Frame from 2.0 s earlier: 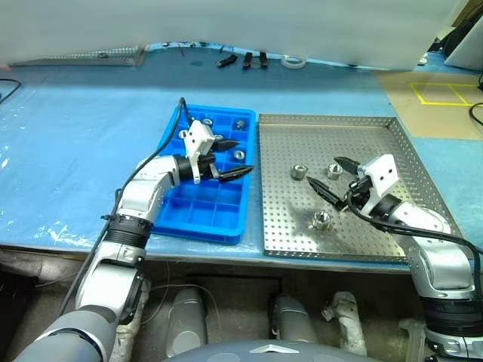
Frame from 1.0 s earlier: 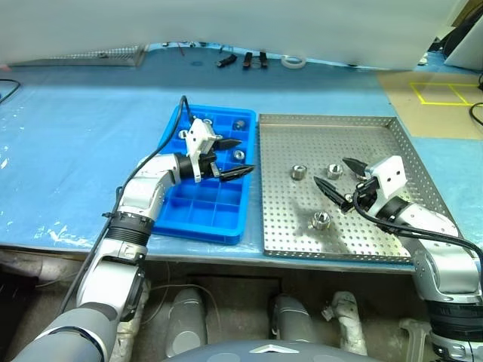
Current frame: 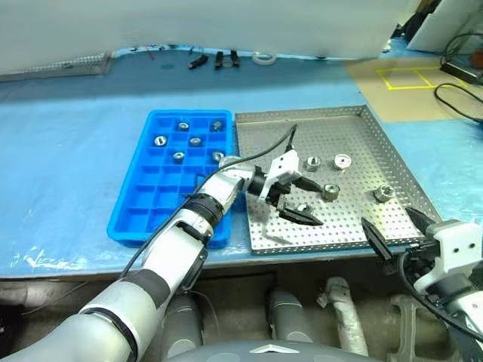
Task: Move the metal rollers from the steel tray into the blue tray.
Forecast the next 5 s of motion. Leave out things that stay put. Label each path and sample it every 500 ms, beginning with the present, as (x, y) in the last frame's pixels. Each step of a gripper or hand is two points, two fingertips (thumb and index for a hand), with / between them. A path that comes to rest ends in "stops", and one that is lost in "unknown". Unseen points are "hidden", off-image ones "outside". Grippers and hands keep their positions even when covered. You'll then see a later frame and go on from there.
metal roller: (304, 212) (289, 209) (281, 206) (274, 193) (241, 159) (195, 158) (195, 160) (195, 161) (178, 168) (160, 174) (155, 176)
metal roller: hidden (257, 165) (251, 165) (255, 165) (268, 166) hidden hidden hidden hidden (284, 169) (285, 170)
metal roller: (331, 192) (312, 185) (303, 182) (307, 183) (319, 186) hidden hidden hidden hidden (337, 195) (337, 195)
metal roller: (312, 164) (293, 159) (283, 157) (287, 157) (300, 160) hidden hidden (362, 182) (344, 175) (326, 169) (318, 166)
metal roller: (342, 161) (320, 154) (310, 152) (314, 153) (342, 163) (400, 189) (398, 188) (397, 189) (377, 178) (356, 168) (348, 164)
metal roller: (384, 194) (362, 181) (350, 176) (352, 176) hidden (444, 233) (441, 232) (441, 232) (420, 218) (400, 203) (392, 197)
left gripper: (325, 191)/(323, 223) (305, 198)/(305, 229) (299, 203)/(299, 222) (291, 189)/(293, 205) (258, 151)/(262, 167) (206, 146)/(216, 157) (204, 150)/(215, 155) (202, 146)/(220, 148) (239, 154)/(252, 159) (276, 162)/(284, 171) (292, 165)/(295, 179)
right gripper: (361, 217)/(405, 207) (367, 224)/(411, 215) (356, 222)/(400, 214) (336, 215)/(375, 199) (289, 194)/(313, 167) (253, 182)/(265, 151) (254, 183)/(267, 153) (256, 182)/(272, 153) (284, 189)/(309, 166) (312, 197)/(346, 179) (322, 201)/(360, 186)
human hand on the left: outside outside outside outside outside outside outside outside outside (1, 285)/(14, 291) (4, 271)/(28, 284)

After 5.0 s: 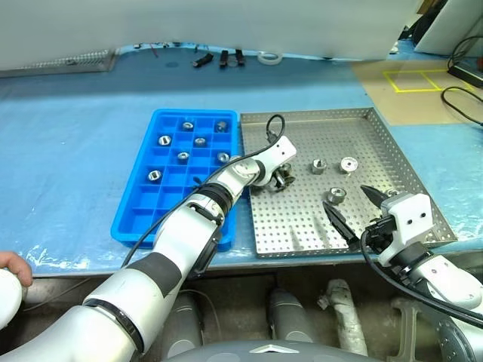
metal roller: (155, 176) (149, 179) (147, 179) (153, 176) hidden (202, 160) (200, 161) (198, 163) (172, 171) (143, 182) (110, 202)
metal roller: (285, 170) (279, 171) (278, 171) (257, 146) (209, 155) (172, 188) (183, 200) (178, 198) (154, 210) (128, 225) (100, 252)
metal roller: (337, 195) (331, 193) (330, 193) (337, 196) hidden hidden hidden hidden hidden (322, 189) (295, 181)
metal roller: (318, 166) (313, 164) (311, 164) (319, 167) hidden (373, 187) (372, 188) (367, 185) (337, 173) hidden hidden
metal roller: (348, 164) (342, 163) (340, 162) (349, 165) (384, 183) (404, 194) (405, 195) (400, 192) (367, 175) (333, 160) (300, 150)
metal roller: (392, 197) (386, 194) (383, 194) hidden hidden (445, 240) (446, 241) (439, 238) (410, 213) (374, 189) (341, 173)
left gripper: (292, 165)/(295, 179) (287, 167)/(291, 177) (285, 167)/(288, 176) (263, 140)/(271, 153) (213, 148)/(222, 161) (174, 179)/(186, 191) (168, 173)/(187, 189) (192, 152)/(211, 173) (267, 158)/(281, 184) (313, 170)/(324, 199) (303, 173)/(311, 194)
right gripper: (322, 201)/(360, 186) (322, 201)/(360, 186) (317, 198)/(354, 183) (300, 186)/(331, 164) (260, 181)/(278, 152) (234, 192)/(244, 158) (235, 192)/(246, 160) (247, 186)/(263, 157) (295, 198)/(327, 176) (340, 214)/(383, 201) (352, 226)/(400, 216)
human hand on the left: (4, 271)/(28, 284) (1, 271)/(14, 281) outside outside outside outside outside outside outside outside outside

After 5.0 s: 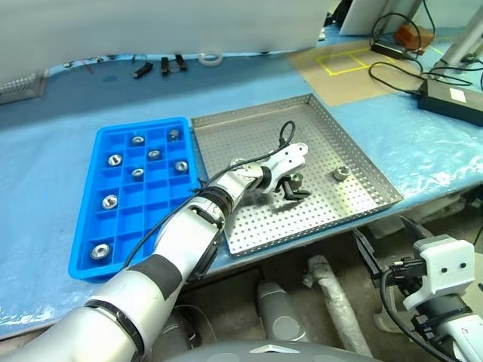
metal roller: (110, 202) (101, 211) (101, 212) (100, 213) hidden hidden hidden hidden hidden hidden hidden
metal roller: (100, 252) (94, 263) (94, 264) (94, 264) hidden hidden hidden (171, 201) hidden hidden hidden
metal roller: (295, 181) (289, 179) (293, 180) (290, 164) (256, 172) (221, 181) (202, 186) (201, 188) (191, 190) stops
metal roller: hidden (266, 155) (266, 155) hidden hidden hidden (362, 185) hidden hidden (337, 172) (303, 188)
metal roller: (300, 150) (291, 148) (290, 148) (297, 151) (335, 166) (372, 182) (395, 190) (392, 188) hidden hidden hidden
metal roller: (341, 173) (333, 168) (332, 168) (338, 173) (375, 197) (412, 222) (435, 235) (431, 228) (419, 217) (417, 216) (414, 214)
left gripper: (303, 173)/(311, 194) (295, 175)/(300, 191) (299, 174)/(304, 189) (298, 157)/(305, 173) (263, 160)/(273, 177) (227, 162)/(241, 180) (209, 157)/(228, 178) (232, 143)/(249, 166) (254, 140)/(270, 164) stops
right gripper: (352, 226)/(400, 216) (350, 220)/(398, 209) (344, 212)/(389, 198) (317, 198)/(358, 179) (290, 193)/(320, 171) (262, 189)/(283, 163) (254, 179)/(272, 153) (292, 156)/(318, 142) (331, 164)/(355, 157) (327, 171)/(349, 164) (320, 173)/(346, 166)
human hand on the right: outside outside outside outside outside outside outside outside (424, 124)/(408, 130) (339, 166)/(325, 169) (303, 181)/(289, 181)

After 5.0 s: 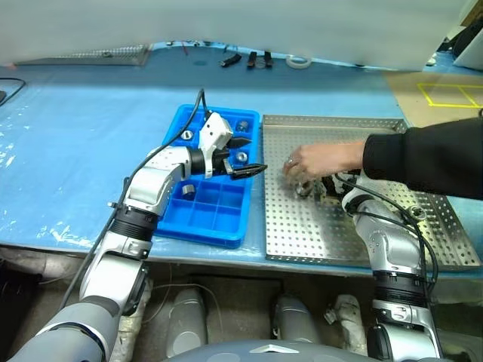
metal roller: hidden hidden hidden hidden hidden (168, 203) (181, 197) (179, 197) (171, 201) hidden hidden
metal roller: (189, 191) (189, 191) (189, 190) (189, 190) (191, 190) (201, 188) (215, 184) (213, 185) (204, 186) (190, 189) (188, 191)
metal roller: (303, 188) (303, 186) (308, 184) (308, 183) (291, 176) (250, 172) (230, 172) (233, 162) (226, 168) (215, 173) (213, 174)
metal roller: hidden (373, 176) (372, 177) (372, 177) (374, 178) (389, 187) (408, 198) (411, 200) hidden hidden (369, 174)
metal roller: (414, 214) (415, 215) (415, 216) (415, 216) (418, 218) (432, 231) (450, 247) (452, 249) hidden hidden hidden
left gripper: (252, 141)/(267, 167) (254, 143)/(269, 168) (253, 144)/(267, 169) (251, 143)/(265, 170) (235, 146)/(249, 172) (198, 158)/(217, 181) (178, 167)/(202, 189) (193, 160)/(216, 182) (226, 146)/(243, 170) (266, 136)/(281, 162) (269, 143)/(284, 170)
right gripper: (320, 173)/(346, 166) (294, 167)/(323, 161) (292, 175)/(320, 169) (295, 176)/(314, 172) (278, 172)/(291, 165) (237, 175)/(244, 161) (218, 176)/(224, 162) (241, 157)/(251, 146) (284, 144)/(305, 136) (337, 135)/(365, 130) (353, 158)/(376, 152)

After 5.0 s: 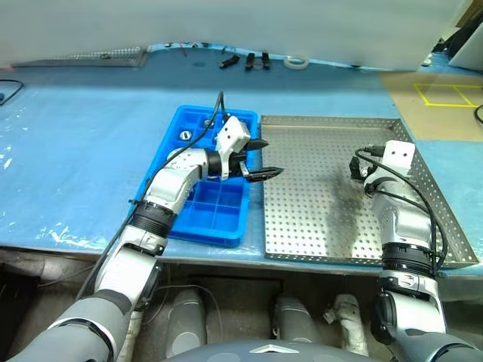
metal roller: hidden hidden hidden (196, 163) (198, 162) (198, 162) (198, 162) hidden (168, 171) stops
metal roller: (188, 191) (189, 191) (198, 188) (207, 186) (210, 185) (210, 185) (210, 185) hidden hidden hidden hidden
metal roller: (213, 174) hidden hidden (235, 171) (236, 170) (236, 170) (236, 170) hidden hidden hidden hidden
metal roller: (369, 174) (371, 174) (316, 177) (262, 179) (241, 193) (234, 203) (226, 212) (209, 218) (202, 219) stops
metal roller: hidden hidden hidden (442, 238) (442, 239) (442, 239) (442, 238) hidden (404, 210) (405, 208) (392, 199)
left gripper: (269, 143)/(284, 170) (263, 145)/(278, 171) (230, 155)/(248, 180) (197, 165)/(219, 189) (193, 168)/(211, 195) (205, 161)/(222, 187) (217, 154)/(233, 180) (260, 156)/(271, 184) (291, 163)/(298, 194) (288, 165)/(294, 197) (276, 165)/(284, 195)
right gripper: (353, 158)/(376, 152) (362, 170)/(379, 164) (305, 176)/(316, 167) (248, 183)/(253, 170) (235, 186)/(241, 172) (243, 176)/(253, 163) (251, 166)/(264, 153) (325, 176)/(348, 168) (394, 200)/(415, 190) (398, 202)/(415, 195) (378, 191)/(396, 186)

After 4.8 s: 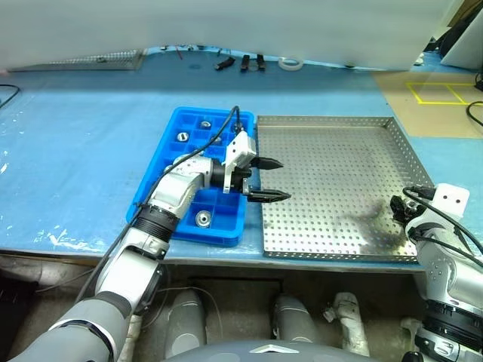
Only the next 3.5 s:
metal roller: (170, 170) hidden hidden (193, 164) (196, 163) (194, 163) (187, 165) (183, 166)
metal roller: hidden hidden (156, 208) hidden (178, 198) (174, 200) (167, 202) (164, 204)
metal roller: hidden hidden (188, 192) (199, 188) (209, 185) (207, 186) (200, 187) (197, 189)
metal roller: hidden hidden (214, 173) (225, 172) (234, 171) (232, 171) (226, 172) (222, 172)
metal roller: (203, 219) (204, 219) (205, 219) (216, 217) (223, 215) (221, 215) (216, 216) (213, 216)
metal roller: (408, 207) (369, 188) (331, 170) (280, 174) (257, 187) (248, 193) (240, 195) (236, 195)
left gripper: (284, 166)/(291, 196) (265, 164)/(274, 192) (247, 161)/(257, 189) (218, 172)/(231, 197) (205, 178)/(219, 203) (192, 163)/(211, 185) (172, 140)/(197, 156) (157, 137)/(186, 148)
right gripper: (393, 197)/(412, 192) (356, 183)/(373, 177) (318, 169)/(334, 162) (269, 180)/(280, 168) (248, 193)/(258, 175) (268, 187)/(286, 173) (310, 172)/(341, 166) (337, 173)/(376, 173)

